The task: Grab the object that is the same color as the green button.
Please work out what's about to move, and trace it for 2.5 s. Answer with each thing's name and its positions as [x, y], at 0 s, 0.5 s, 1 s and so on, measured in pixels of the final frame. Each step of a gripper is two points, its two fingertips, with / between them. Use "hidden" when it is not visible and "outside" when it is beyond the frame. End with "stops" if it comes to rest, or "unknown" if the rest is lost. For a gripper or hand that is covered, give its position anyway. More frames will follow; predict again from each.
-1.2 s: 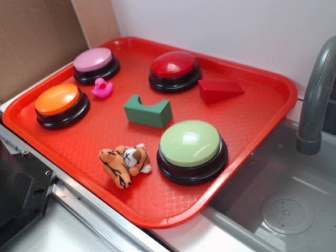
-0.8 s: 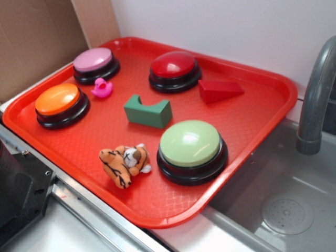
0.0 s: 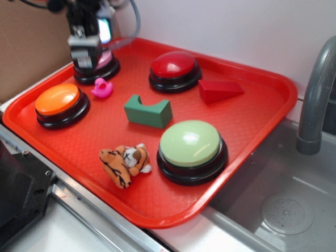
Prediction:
green arch block: [148, 112] [148, 112] [148, 112] [147, 112] [126, 88] [66, 31]
robot gripper: [87, 72]/[105, 45] [113, 114]/[136, 87] [127, 131]/[149, 103] [132, 136]/[151, 110] [119, 108]/[127, 93] [77, 40]/[67, 32]

